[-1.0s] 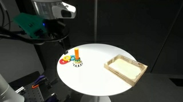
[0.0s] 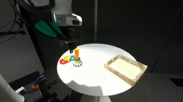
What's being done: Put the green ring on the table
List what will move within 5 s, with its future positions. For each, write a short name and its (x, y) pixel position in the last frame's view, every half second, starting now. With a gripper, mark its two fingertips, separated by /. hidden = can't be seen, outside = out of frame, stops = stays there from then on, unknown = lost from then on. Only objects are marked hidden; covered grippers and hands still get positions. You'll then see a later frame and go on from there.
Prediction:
gripper: (71, 53)/(62, 47) (76, 53)/(67, 49) (76, 54)/(67, 49) (76, 55)/(68, 52) (78, 57)/(70, 54) (77, 58)/(69, 55) (77, 58)/(69, 56) (78, 59)/(71, 56) (79, 59)/(72, 57) (80, 60)/(73, 58) (80, 60)/(74, 58)

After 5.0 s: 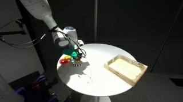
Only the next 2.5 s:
green ring: (77, 60) (78, 58) (79, 53) (80, 46) (81, 45) (80, 58)
orange peg with striped base: (77, 58) (78, 58) (79, 57) stops
gripper: (80, 60)/(74, 58) (80, 59)/(75, 58) (81, 54)/(76, 53) (82, 47)/(77, 46) (84, 47)/(79, 45) (81, 60)/(77, 57)

